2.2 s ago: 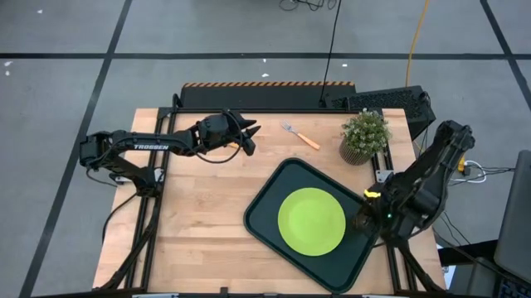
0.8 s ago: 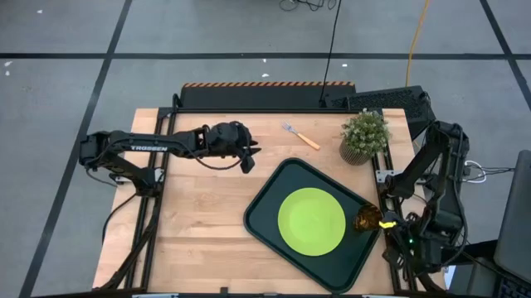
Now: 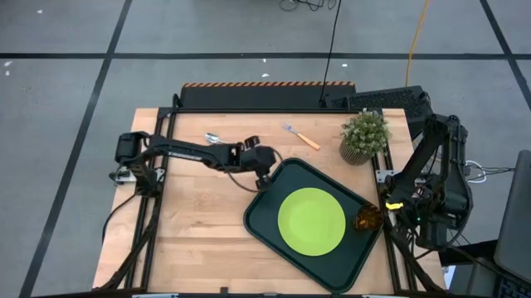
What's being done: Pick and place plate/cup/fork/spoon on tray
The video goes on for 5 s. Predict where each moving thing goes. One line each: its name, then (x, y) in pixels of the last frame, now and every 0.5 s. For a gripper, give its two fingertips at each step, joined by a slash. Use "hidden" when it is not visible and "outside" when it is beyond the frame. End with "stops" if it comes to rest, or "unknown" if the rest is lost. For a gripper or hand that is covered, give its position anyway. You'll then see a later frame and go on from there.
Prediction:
robot's left gripper: (270, 157)/(272, 163) (277, 164)/(278, 170) (272, 171)/(271, 177) (265, 173)/(267, 179) (266, 172)/(267, 178) (268, 176)/(270, 181) (268, 178)/(270, 183) stops

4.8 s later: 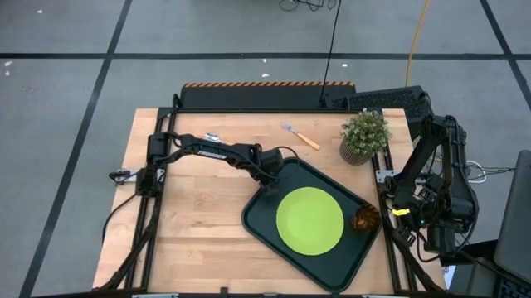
dark green tray: (311, 223) (306, 227) (304, 226) (307, 221) (310, 220) (311, 220) (308, 218) (302, 215) (295, 214) (286, 211) (280, 205)
lime green plate: (309, 220) (304, 224) (302, 225) (305, 219) (309, 218) (310, 218) (307, 217) (301, 215) (294, 214) (285, 210) (280, 206)
amber cup: (366, 218) (360, 229) (358, 231) (361, 220) (364, 213) (364, 209) (361, 204) (354, 200) (345, 196) (336, 190) (324, 175)
robot's left gripper: (266, 179)/(269, 183) (264, 180)/(266, 183) (263, 176)/(265, 179) (264, 175)/(266, 177) (264, 180)/(267, 182) (259, 186)/(262, 187) (253, 187)/(256, 188) (246, 188)/(250, 190) (239, 187)/(242, 188) (231, 187)/(235, 188) (221, 195)/(225, 195)

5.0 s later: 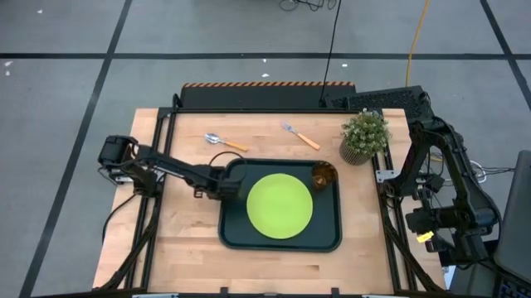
robot's left gripper: (221, 195)/(225, 195) (216, 197)/(220, 198) (214, 193)/(221, 194) (220, 186)/(229, 186) (252, 163)/(259, 168) (284, 176)/(288, 188) (293, 191)/(297, 203) (290, 200)/(294, 213) stops
robot's right gripper: (409, 221)/(409, 221) (409, 221)/(409, 221) (406, 222)/(406, 220) (406, 223)/(405, 220) (407, 226)/(406, 222) (407, 241)/(406, 237) (386, 237)/(384, 233) (365, 217)/(365, 212) (350, 190)/(352, 186) (335, 209)/(336, 205) (328, 192)/(329, 188)

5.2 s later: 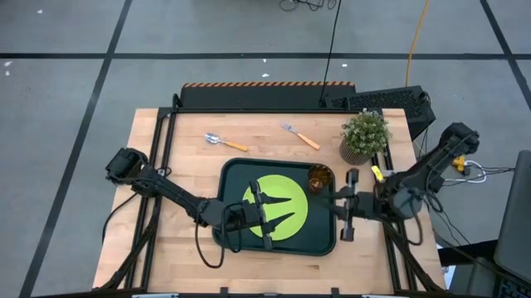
robot's left gripper: (291, 200)/(295, 213) (291, 200)/(295, 213) (291, 200)/(295, 213) (291, 200)/(295, 213) (291, 200)/(295, 213) (291, 201)/(294, 214) (278, 222)/(279, 234) (290, 204)/(293, 217) (279, 179)/(283, 191) (240, 148)/(246, 156) (241, 162)/(245, 171)
robot's right gripper: (317, 198)/(317, 194) (300, 188)/(300, 184) (293, 174)/(293, 170) (282, 180)/(281, 176) (281, 182)/(280, 178) (281, 181)/(280, 178) (281, 179)/(281, 176) (286, 196)/(285, 192) (285, 197)/(285, 193) (290, 185)/(289, 181) (314, 209)/(314, 206)

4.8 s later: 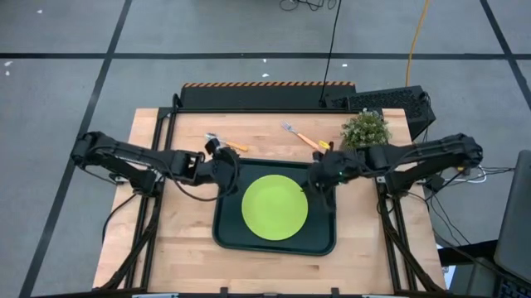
amber cup: hidden (319, 178) (319, 178) (319, 178) (319, 178) (319, 178) (319, 178) (319, 177) (315, 172) (312, 169) (312, 169)
robot's right gripper: (301, 192)/(301, 188) (328, 231)/(330, 228) (328, 250)/(329, 247) (330, 260)/(331, 258) (328, 261)/(328, 261) (328, 259)/(328, 259) (329, 256)/(329, 256) (327, 252)/(327, 252) (327, 245)/(327, 245) (325, 244)/(325, 244) (322, 232)/(322, 232)

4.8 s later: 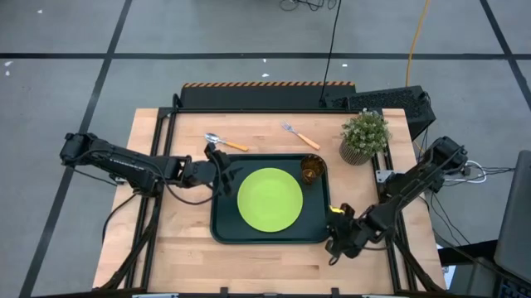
robot's left gripper: (240, 159)/(245, 168) (240, 160)/(244, 169) (240, 160)/(244, 169) (240, 157)/(245, 166) (237, 148)/(242, 157) (244, 149)/(249, 157) (215, 133)/(220, 141) (221, 135)/(222, 144) (221, 129)/(221, 138) (223, 137)/(222, 145) (225, 137)/(224, 144)
robot's right gripper: (323, 231)/(323, 231) (325, 237)/(325, 237) (328, 242)/(328, 242) (326, 242)/(326, 242) (318, 215)/(318, 214) (314, 201)/(314, 201) (312, 183)/(312, 183) (311, 189)/(311, 189) (310, 187)/(310, 187) stops

